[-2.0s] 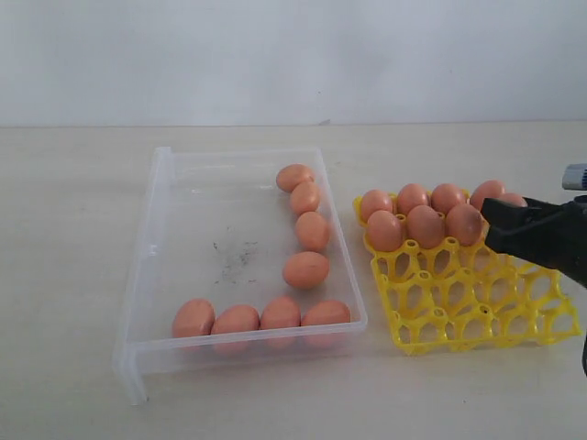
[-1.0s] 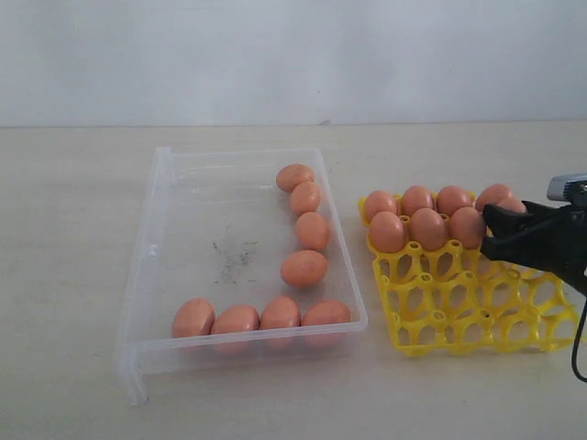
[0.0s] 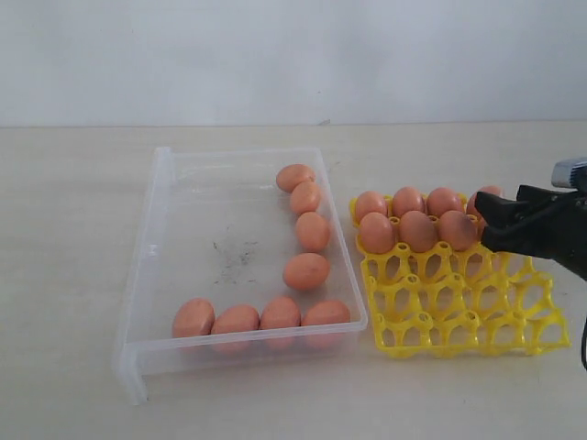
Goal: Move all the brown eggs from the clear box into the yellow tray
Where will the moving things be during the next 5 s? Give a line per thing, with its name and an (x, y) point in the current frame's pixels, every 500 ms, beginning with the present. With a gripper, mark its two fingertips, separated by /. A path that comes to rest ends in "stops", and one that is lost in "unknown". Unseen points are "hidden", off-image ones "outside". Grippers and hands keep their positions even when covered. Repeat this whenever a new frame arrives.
robot's right gripper: (478, 197)/(518, 190) (470, 132)/(505, 118) (482, 91)/(482, 91) (502, 48)/(502, 47) outside outside outside outside outside outside outside

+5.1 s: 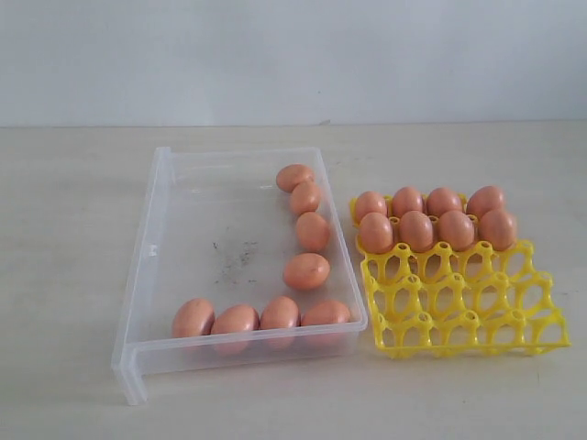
robot's left gripper: outside outside outside (227, 213)/(229, 215) (235, 120)/(238, 124) (273, 162)/(274, 165) (125, 145)/(124, 148) (296, 188)/(299, 191) (296, 244)/(300, 253) (319, 215)/(344, 277) (343, 217)/(359, 282)

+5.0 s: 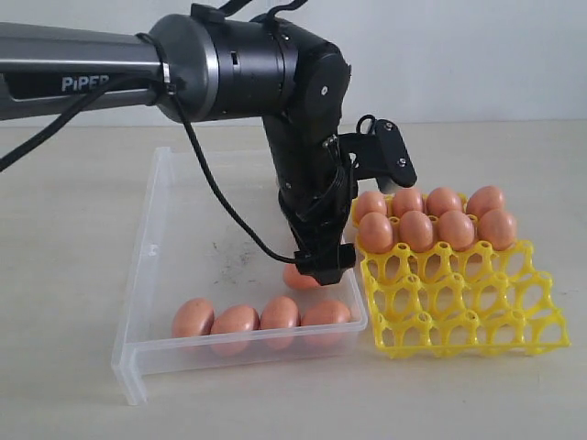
brown egg: (306, 273) (305, 274) (305, 278) (313, 240) (320, 203) (404, 217) (451, 237) (420, 244) (427, 231) (444, 207) (442, 226)
clear plastic box: (242, 266) (242, 266) (240, 269) (257, 265) (273, 261) (280, 259) (280, 259) (280, 259) (280, 259) (278, 259) (270, 259)
yellow egg tray: (455, 279) (455, 279) (455, 279) (464, 278) (473, 278) stops
robot's left gripper: (343, 217)/(359, 282) (334, 243)/(345, 306) (335, 267)/(342, 304) (345, 238)/(370, 264) (360, 214)/(392, 229) (405, 198)/(442, 220) (474, 228)/(514, 254) (458, 236)/(493, 253) (394, 256)/(431, 272) (483, 207)/(521, 238) (489, 220)/(518, 255)

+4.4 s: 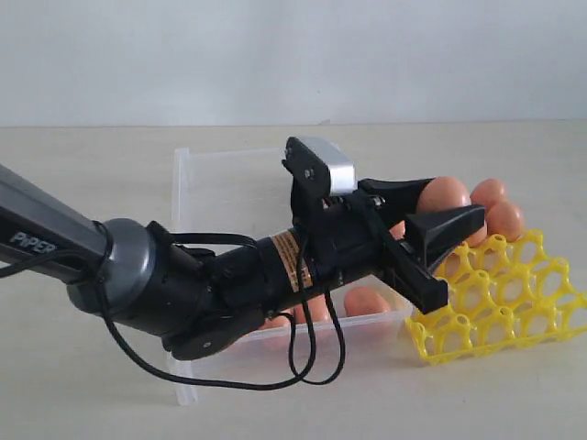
brown egg: (505, 221) (505, 221) (505, 221) (505, 221) (505, 221) (505, 221) (505, 221) (505, 221) (508, 220) (515, 214) (517, 213)
brown egg: (444, 203) (443, 222) (441, 241) (440, 255) (439, 252) (435, 255) (428, 262) (430, 270) (435, 264) (433, 244) (412, 241)
brown egg: hidden hidden hidden hidden (327, 220) (323, 218) (316, 216) (310, 214) stops
clear plastic box: (280, 259) (272, 259) (264, 259) (258, 259) (258, 259) (251, 255) (239, 248) (229, 242) stops
yellow egg tray: (477, 278) (477, 278) (478, 278) (478, 279) (478, 279) (478, 279) (478, 279) (478, 279) (480, 276) (484, 265) (479, 257)
robot's left gripper: (471, 191)/(510, 215) (514, 197)/(544, 237) (434, 251)/(458, 279) (482, 235)/(495, 279) (473, 236)/(488, 273) (473, 241)/(487, 276) (440, 247)/(447, 281) (476, 255)/(474, 295) (472, 257)/(477, 291) (463, 234)/(475, 264) (455, 223)/(476, 266)

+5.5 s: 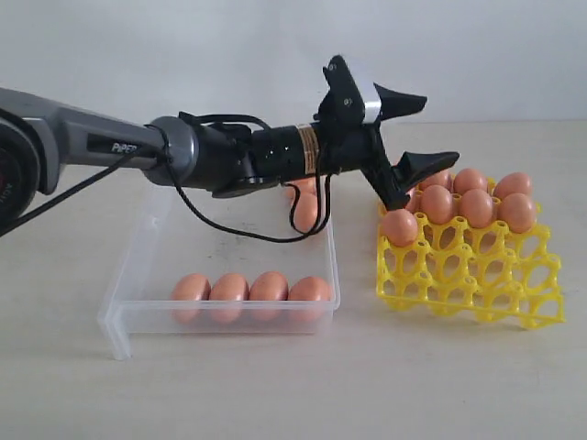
robot's left gripper: (447, 103)/(479, 154) outside/(224, 24) outside outside (106, 263)/(109, 267) (79, 240)/(83, 243) outside outside stops
robot's right gripper: outside outside outside outside outside outside outside outside outside (391, 81)/(391, 81) (283, 172)/(312, 168)

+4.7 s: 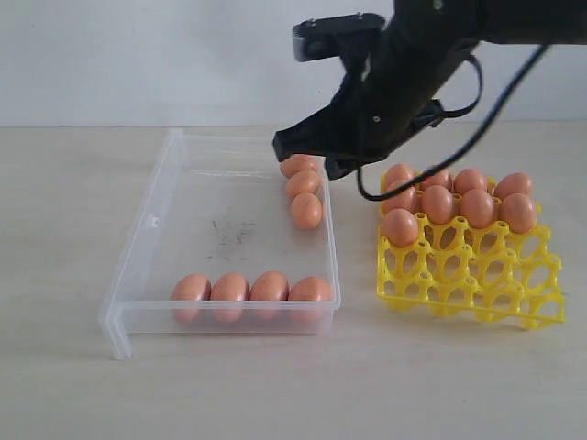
brown egg: (306, 211) (306, 211) (306, 211) (306, 210) (309, 210) (320, 211) (327, 209) (331, 204) (299, 181) hidden hidden
clear plastic box: (228, 239) (228, 239) (229, 239) (231, 239) (241, 238) (260, 237) (273, 234) (277, 229) stops
robot's right gripper: (334, 169)/(335, 169) (264, 161)/(306, 159) (275, 200)/(314, 199) (283, 192)/(321, 191) (287, 222)/(324, 221) (289, 219)/(324, 214) (318, 220)/(348, 203) (318, 211)/(342, 196) (280, 187)/(305, 179) (247, 168)/(272, 154) (232, 184)/(257, 172)

